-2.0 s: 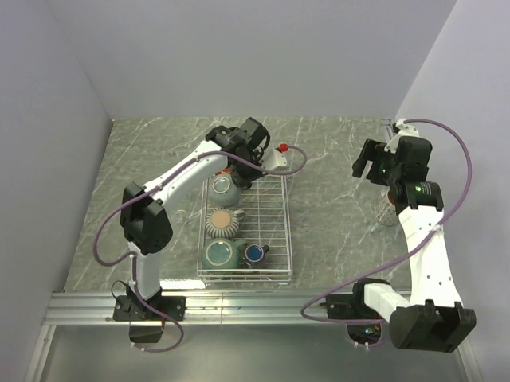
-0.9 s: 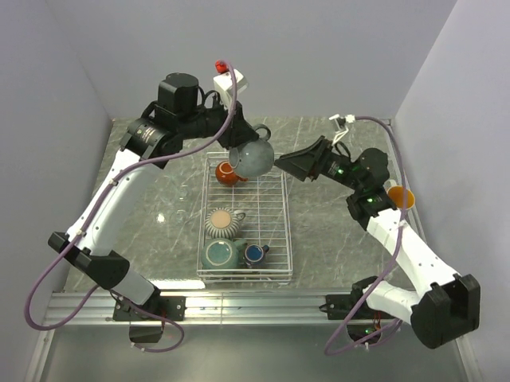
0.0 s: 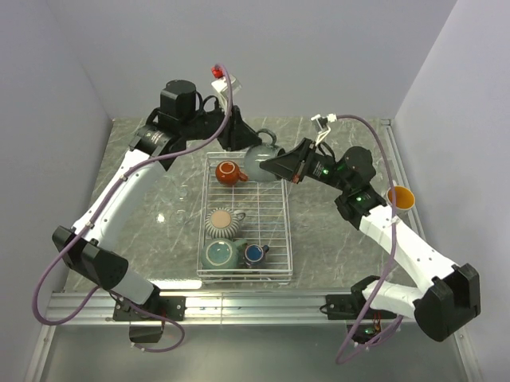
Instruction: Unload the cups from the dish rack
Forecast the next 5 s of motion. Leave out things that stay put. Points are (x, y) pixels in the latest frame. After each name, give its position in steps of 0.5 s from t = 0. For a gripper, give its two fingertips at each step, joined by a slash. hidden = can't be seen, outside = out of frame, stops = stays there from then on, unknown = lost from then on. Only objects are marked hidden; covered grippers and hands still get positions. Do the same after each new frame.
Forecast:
grey-blue mug: (264, 162) (316, 167) (358, 187) (363, 200) stops
small red-orange mug: (229, 173) (229, 173) (229, 173) (229, 173) (229, 173) hidden hidden hidden hidden (243, 166) (256, 158)
robot's left gripper: (258, 136)/(262, 140) (246, 136)/(263, 149) (233, 138)/(253, 151) (231, 140)/(250, 156) (231, 142)/(249, 158) (251, 169)/(259, 191) (248, 166)/(249, 185) (242, 166)/(239, 183) (240, 178)/(239, 179) (255, 168)/(255, 170) (272, 134)/(273, 136)
robot's right gripper: (262, 161)/(262, 161) (291, 174)/(292, 174) (344, 181)/(345, 182) (351, 196)/(352, 197) (350, 199)/(352, 199) (349, 186)/(366, 192) (350, 170)/(369, 175) (348, 171)/(367, 176) (347, 171)/(365, 176) (342, 170)/(360, 174) (312, 164)/(324, 160)

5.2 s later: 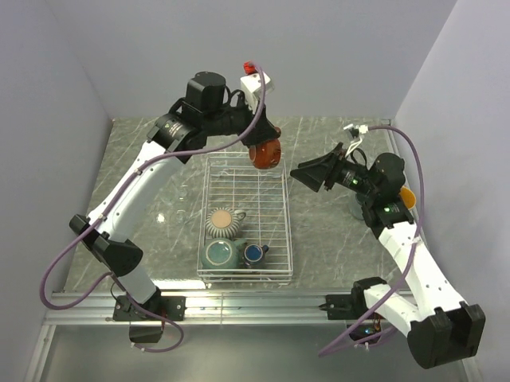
small red-orange mug: (265, 153) (272, 160) (277, 162) (312, 176) (329, 193) (331, 200) stops
robot's left gripper: (278, 132)/(279, 134) (284, 139)/(285, 141) (284, 137)/(287, 143) (269, 131)/(285, 147) (254, 133)/(272, 150) (254, 133)/(272, 151) (256, 140)/(273, 159) (249, 189)/(256, 212) (237, 205)/(241, 224) (242, 203)/(245, 217) (236, 206)/(239, 218)
robot's right gripper: (292, 171)/(299, 165) (276, 168)/(279, 161) (273, 165)/(273, 165) (302, 177)/(302, 177) (322, 196)/(322, 196) (322, 206)/(322, 206) (317, 205)/(325, 206) (325, 184)/(339, 185) stops

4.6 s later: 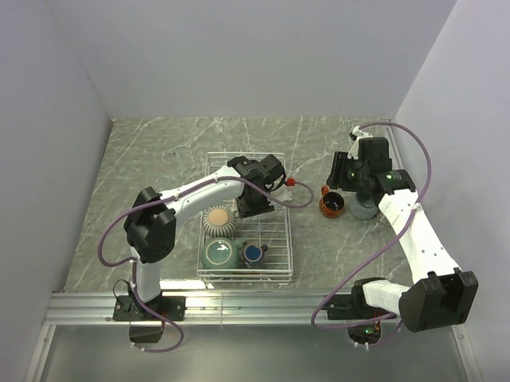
striped ribbed mug: (221, 221) (221, 221) (235, 218) (245, 206) (251, 191) (255, 191) (258, 189) (293, 183) (334, 218) (344, 234) (344, 237)
robot's left gripper: (241, 204)/(244, 216) (237, 208)/(238, 214) (249, 205)/(249, 205) (255, 189)/(255, 190) (254, 169)/(254, 169) (256, 169)/(256, 169) (258, 168)/(259, 168) (254, 154)/(270, 170) (243, 155)/(260, 172) (242, 155)/(258, 173) (249, 175)/(260, 196)
robot's right gripper: (328, 182)/(342, 183) (328, 183)/(342, 184) (328, 180)/(342, 181) (325, 177)/(339, 178) (277, 191)/(286, 191) (260, 187)/(267, 188) (255, 187)/(255, 187) (281, 188)/(281, 188) (331, 216)/(331, 216) (331, 232)/(331, 232) (326, 225)/(338, 231)

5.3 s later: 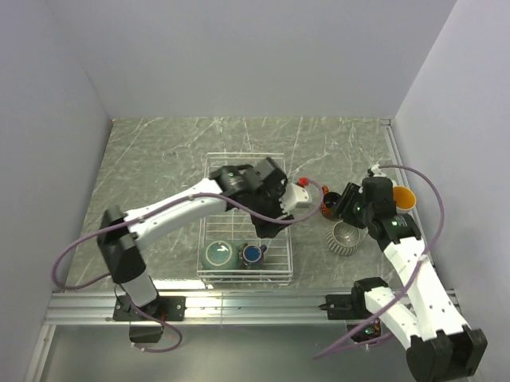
small dark blue mug: (253, 255) (253, 255) (249, 255) (247, 253) (259, 221) (266, 176) (278, 180) (283, 181) (306, 186) (360, 203) (395, 224)
robot's left gripper: (269, 216)/(274, 236) (263, 240)/(268, 257) (262, 244)/(265, 257) (264, 247)/(264, 247) (275, 210)/(275, 210) (278, 152)/(278, 153) (290, 159)/(290, 159) (292, 160)/(292, 161) (286, 156)/(300, 172) (259, 152)/(279, 173) (237, 152)/(258, 177)
robot's right gripper: (332, 209)/(345, 215) (338, 207)/(350, 213) (338, 208)/(351, 214) (339, 207)/(351, 213) (329, 203)/(342, 206) (302, 195)/(309, 192) (286, 191)/(290, 188) (284, 184)/(284, 184) (305, 180)/(305, 180) (361, 204)/(361, 204) (394, 218)/(394, 218)

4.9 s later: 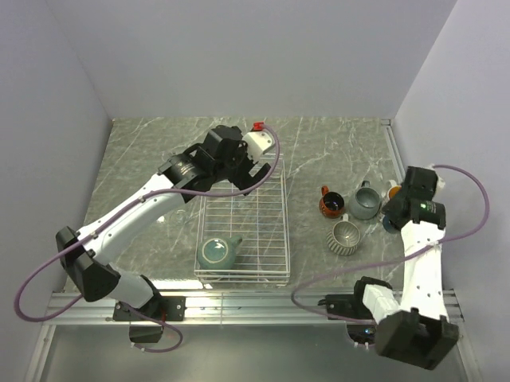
small dark blue mug: (394, 221) (401, 235) (400, 238) (399, 240) (399, 240) (399, 240) (399, 240) (399, 240) hidden (399, 240) (399, 240)
large teal-green mug: (217, 254) (217, 254) (217, 254) (217, 254) (217, 254) (217, 254) (231, 251) (243, 221) (248, 187) (255, 189) (283, 198)
robot's left gripper: (238, 155)/(258, 179) (237, 151)/(256, 177) (237, 151)/(256, 176) (242, 163)/(258, 190) (238, 221)/(244, 247) (233, 232)/(236, 243) (241, 229)/(241, 231) (247, 192)/(247, 193) (247, 159)/(248, 160) (252, 160)/(253, 161) (252, 157)/(270, 176)
robot's right gripper: (390, 214)/(390, 214) (401, 228)/(401, 228) (396, 232)/(397, 234) (401, 217)/(408, 231) (410, 190)/(418, 206) (399, 186)/(411, 200) (396, 186)/(408, 199) (359, 176)/(369, 183) (267, 189)/(279, 186) (247, 189)/(247, 189) (273, 199)/(274, 199)

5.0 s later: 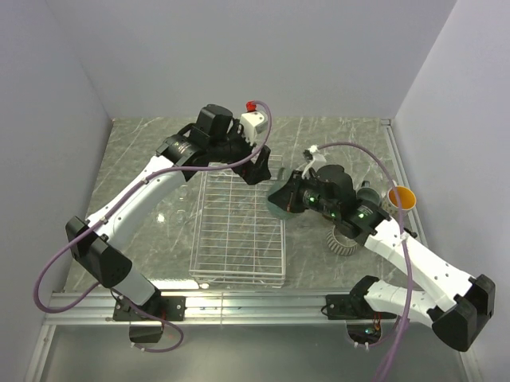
large teal-green mug: (283, 198) (311, 231) (312, 244) (312, 240) stops
robot's left gripper: (252, 157)/(270, 176) (247, 158)/(265, 177) (245, 158)/(264, 177) (245, 157)/(264, 177) (245, 157)/(264, 177) (230, 151)/(251, 172) (129, 164)/(165, 181) (103, 210)/(140, 211) (99, 217)/(135, 213) (104, 217)/(138, 214) (106, 217)/(140, 214)
robot's right gripper: (270, 197)/(271, 197) (293, 227)/(294, 227) (294, 242)/(295, 242) (296, 238)/(297, 238) (291, 234)/(302, 235) (302, 205)/(324, 206) (319, 211)/(341, 209) (321, 214)/(343, 213) (326, 211)/(346, 213) (331, 208)/(350, 215) (332, 208)/(351, 216)

